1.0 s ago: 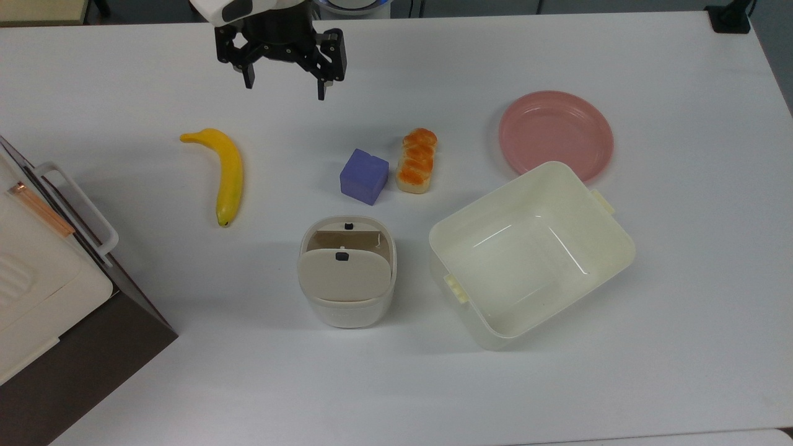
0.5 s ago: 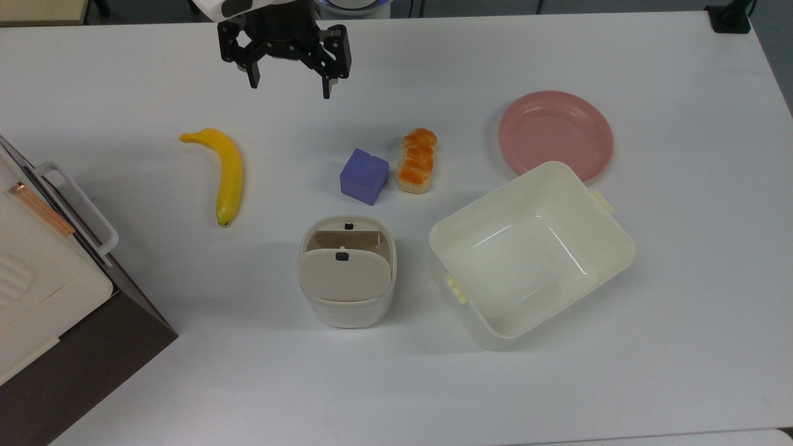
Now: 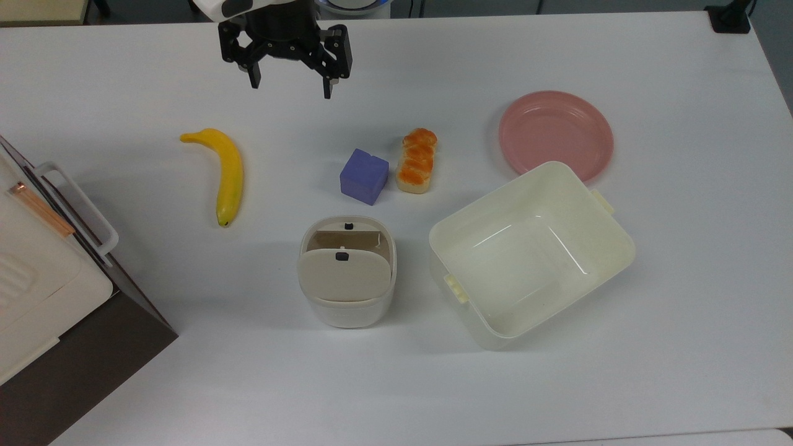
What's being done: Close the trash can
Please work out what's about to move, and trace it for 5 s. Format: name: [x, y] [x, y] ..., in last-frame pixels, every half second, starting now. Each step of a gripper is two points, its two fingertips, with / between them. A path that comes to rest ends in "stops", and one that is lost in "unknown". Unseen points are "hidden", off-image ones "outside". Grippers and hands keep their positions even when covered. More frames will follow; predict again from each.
beige trash can lid: [344, 275] [344, 275] [344, 275] [344, 275] [344, 275] [344, 273] [346, 262] stops
gripper: [261, 86]/[326, 96] [264, 91]/[318, 98] [285, 118]/[302, 119] [299, 179]/[315, 180] [329, 230]/[339, 231] [332, 268]/[341, 269] [338, 252]/[347, 252] [341, 246]/[348, 246] [319, 211]/[336, 212] [278, 99]/[344, 102] [261, 83]/[328, 88]

